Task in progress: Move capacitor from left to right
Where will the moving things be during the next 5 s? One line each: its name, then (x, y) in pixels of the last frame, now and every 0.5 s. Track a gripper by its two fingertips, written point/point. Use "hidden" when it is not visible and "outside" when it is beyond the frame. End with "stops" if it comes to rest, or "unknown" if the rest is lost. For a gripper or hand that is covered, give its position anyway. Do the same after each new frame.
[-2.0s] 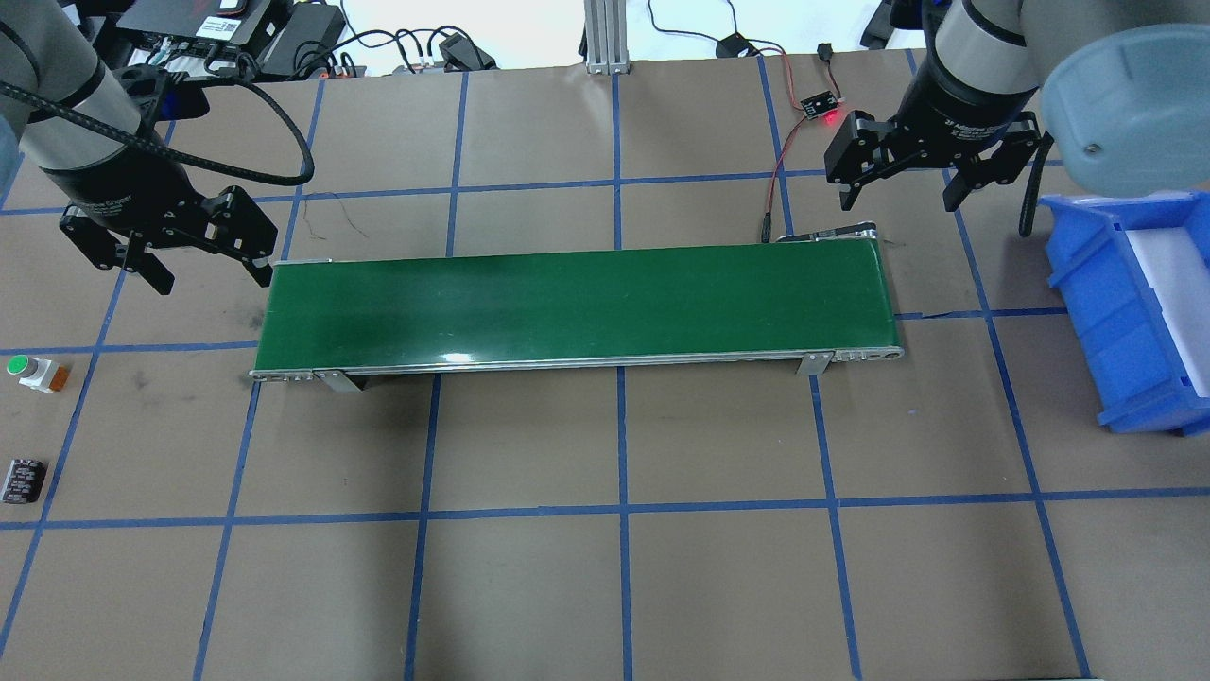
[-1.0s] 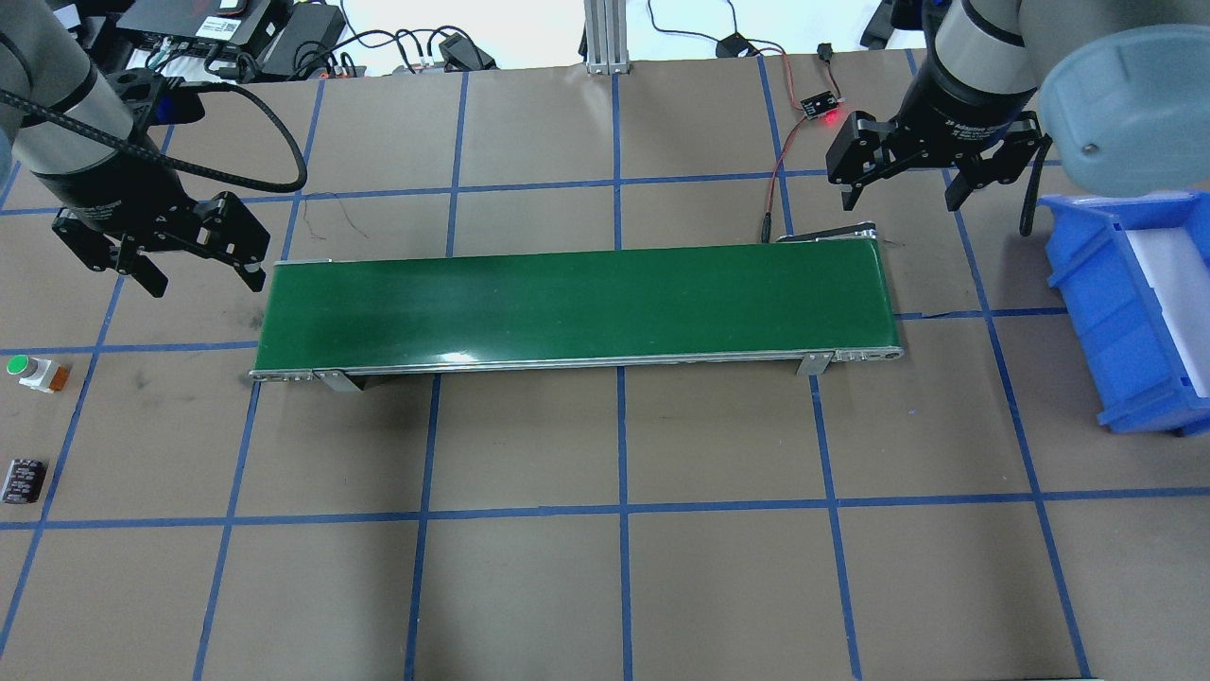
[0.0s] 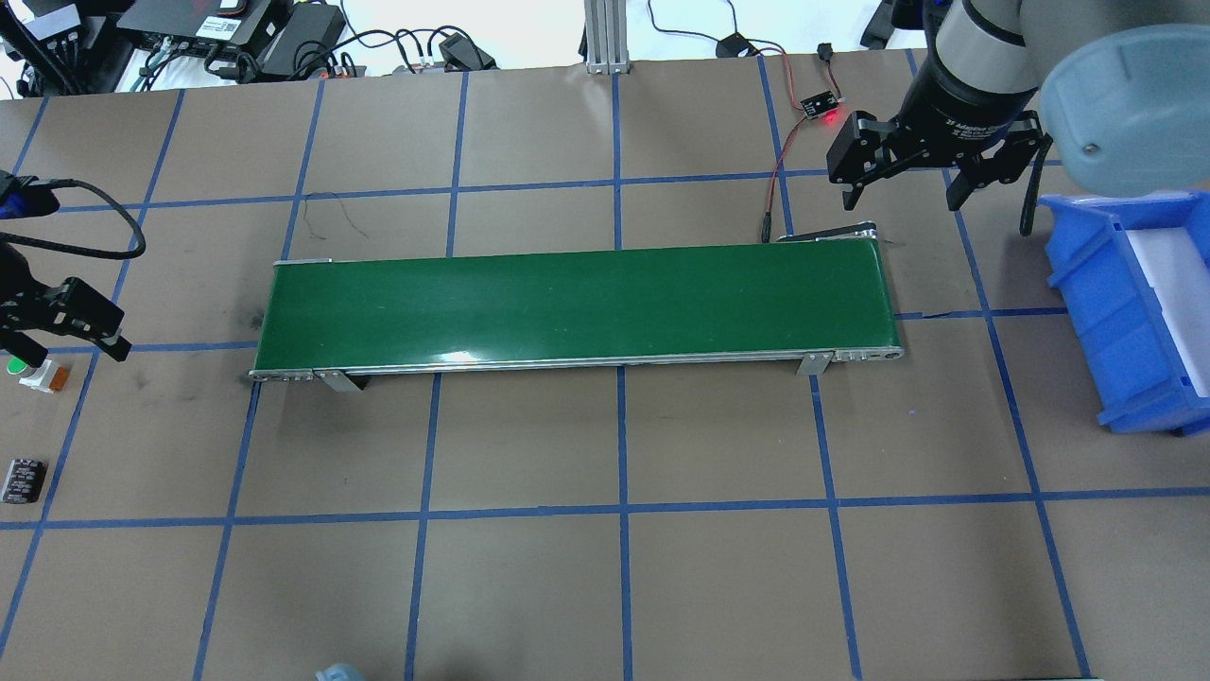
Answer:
robot's left gripper: (49, 365)/(126, 358) outside/(58, 384) outside/(38, 400) outside/(24, 420) outside/(19, 428) outside/(26, 443) outside/(57, 465) outside/(27, 493) outside/(14, 470) outside/(47, 458) (13, 485)/(76, 469)
robot's right gripper: (850, 202)/(947, 203) (851, 202)/(947, 203) (851, 201)/(947, 201) (850, 201)/(945, 202) (846, 196)/(940, 197) (847, 194)/(941, 195) (855, 196)/(951, 195) (867, 208)/(963, 204) (876, 205)/(974, 199) (884, 205)/(983, 198) (887, 207)/(986, 199)

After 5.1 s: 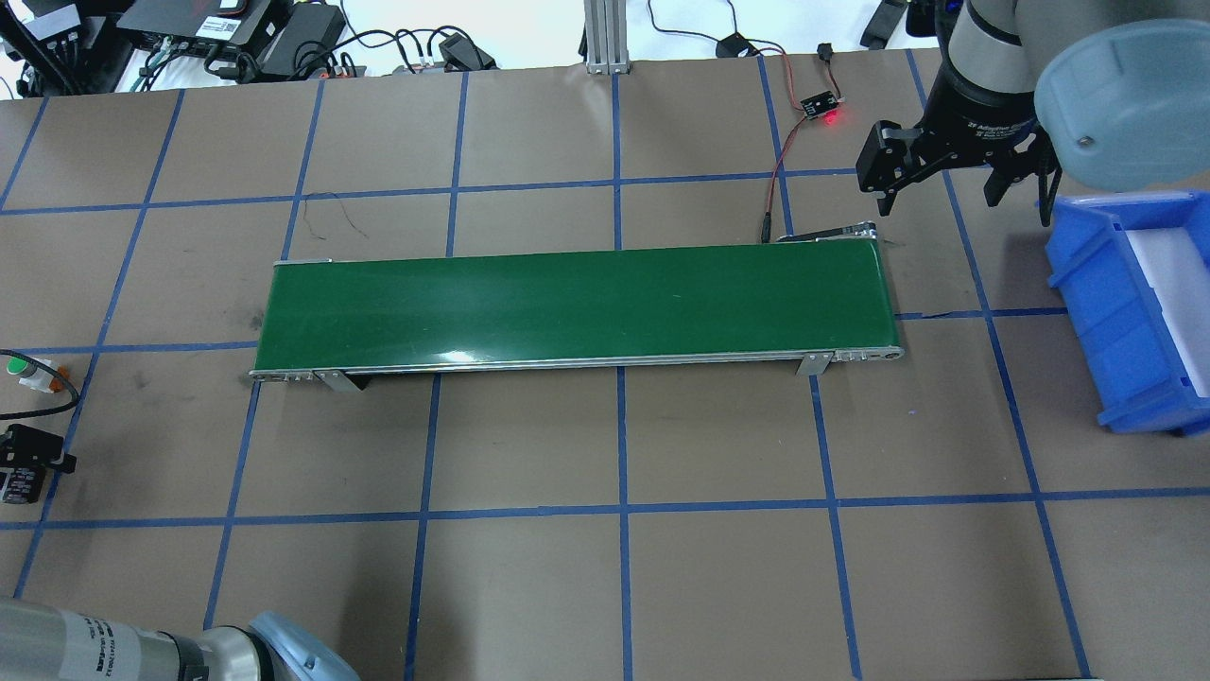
dark cylindrical capacitor: (25, 481) (25, 481) (25, 481) (25, 482) (25, 485) hidden (6, 437) (74, 383) (178, 334) (241, 320) (296, 311)
robot's left gripper: (13, 486)/(76, 469) (7, 483)/(70, 469) (11, 479)/(63, 468) (17, 479)/(63, 470) (23, 484)/(50, 478) outside/(23, 485) (2, 444)/(30, 441) (71, 377)/(100, 374) (174, 334)/(204, 328) (258, 326)/(285, 321) (293, 314)/(318, 309)

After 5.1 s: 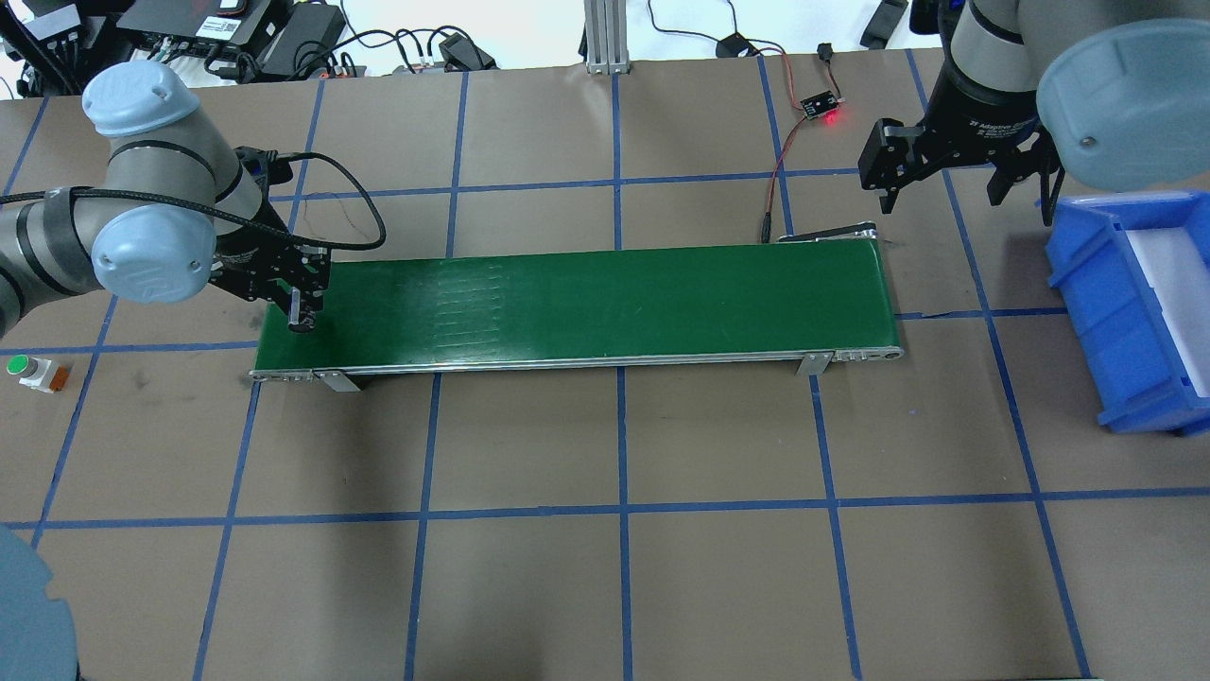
dark cylindrical capacitor: (302, 310) (305, 299) (314, 294) (340, 294) (369, 293) (395, 291) (424, 291) (453, 289) (482, 289) (511, 288) (541, 286)
robot's left gripper: (294, 311)/(320, 307) (296, 294)/(321, 290) (294, 292)/(325, 287) (253, 261)/(324, 250) (178, 175)/(260, 165) (162, 207)/(251, 201) (218, 187)/(308, 187) (258, 182)/(350, 181) (291, 180)/(384, 177) (302, 194)/(395, 199) (307, 222)/(397, 209)
robot's right gripper: (889, 205)/(989, 198) (889, 205)/(989, 197) (889, 205)/(989, 198) (889, 205)/(989, 198) (889, 205)/(988, 193) (893, 211)/(989, 194) (921, 239)/(1009, 228) (879, 241)/(958, 239) (835, 248)/(904, 253) (822, 256)/(889, 265) (816, 257)/(884, 269)

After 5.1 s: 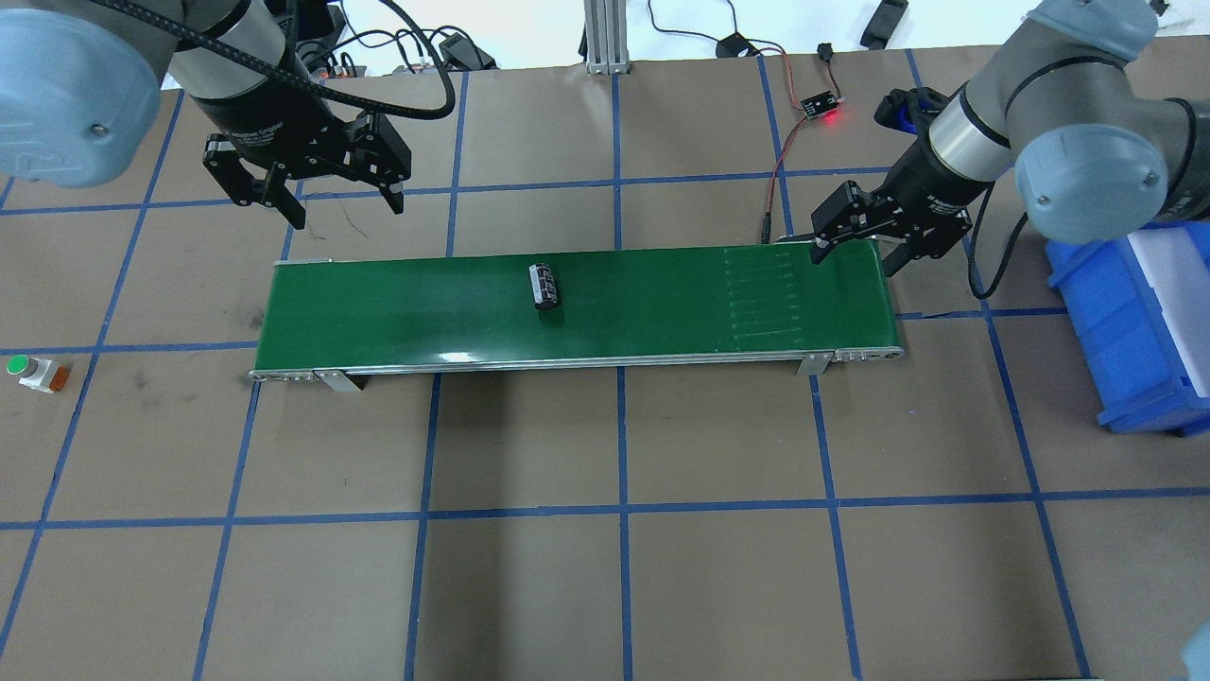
dark cylindrical capacitor: (544, 286) (575, 284) (606, 283) (635, 282) (661, 281) (690, 280) (721, 279) (753, 278) (781, 277) (811, 272) (842, 259)
robot's left gripper: (307, 225)/(397, 210) (280, 239)/(373, 222) (268, 240)/(363, 226) (273, 238)/(367, 227) (289, 235)/(381, 227) (308, 238)/(398, 228) stops
robot's right gripper: (816, 257)/(883, 269) (807, 265)/(873, 279) (793, 265)/(858, 277) (789, 266)/(854, 276) (784, 271)/(849, 279) (781, 261)/(845, 263) (778, 266)/(840, 268) (777, 270)/(839, 272) (777, 279)/(834, 281) (784, 280)/(833, 282) (808, 283)/(830, 283)

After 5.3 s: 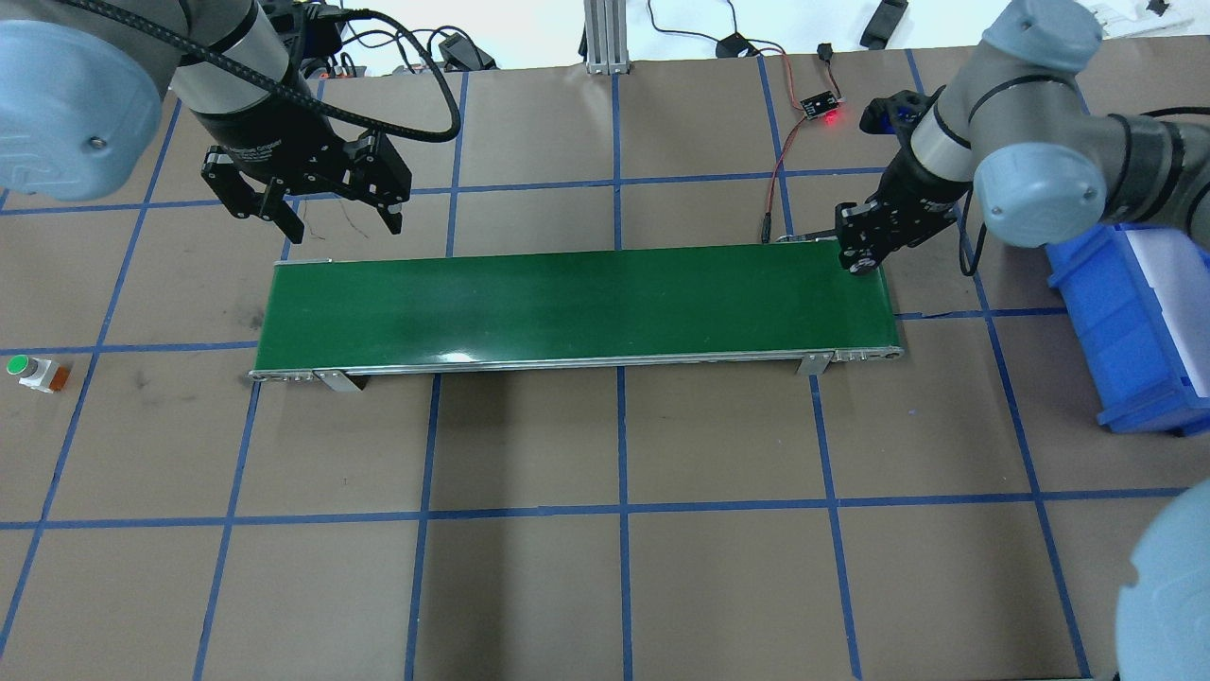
dark cylindrical capacitor: (860, 252) (985, 203) (1136, 214) hidden (1197, 284) (1177, 289) (1164, 297) stops
robot's right gripper: (848, 260)/(872, 258) (973, 210)/(1002, 205) (1126, 220)/(1157, 215) outside (1187, 296)/outside (1157, 309)/(1180, 307) (1157, 287)/(1193, 283) (1188, 254)/outside outside (1136, 174)/outside (960, 158)/(1061, 160)

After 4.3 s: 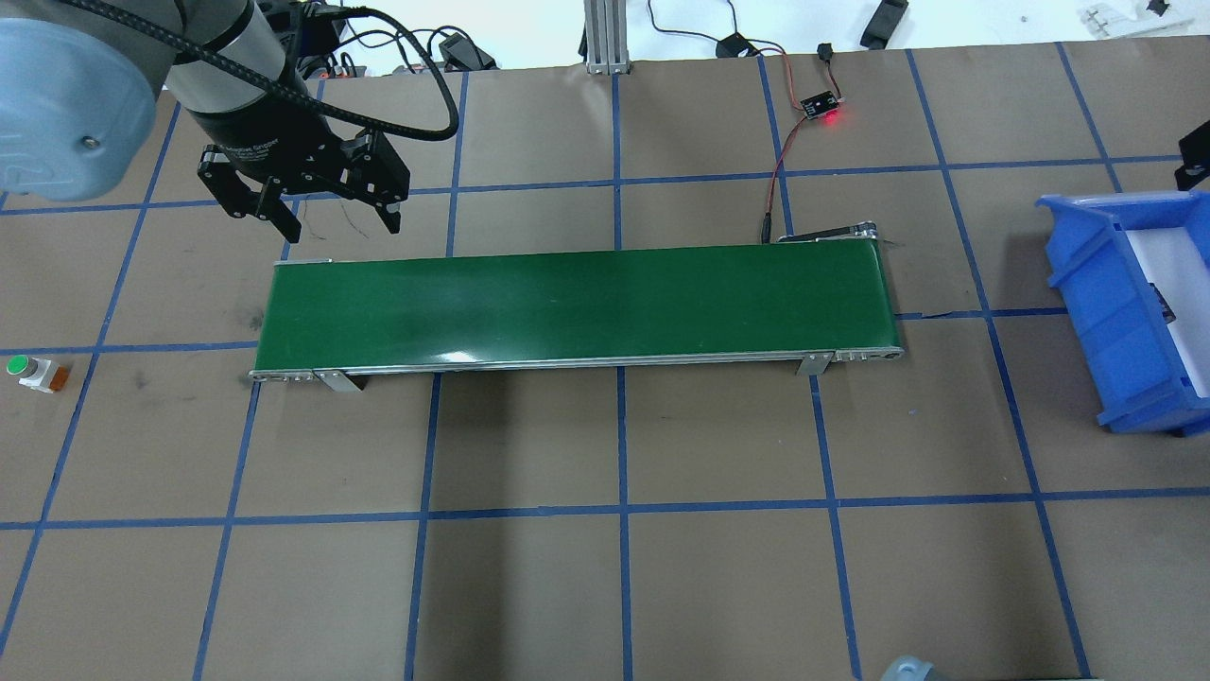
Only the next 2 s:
robot's right gripper: (1186, 177)/outside (1030, 158)/(1132, 159) (878, 169)/(978, 171) (833, 182)/(931, 184) (829, 185)/(926, 186)

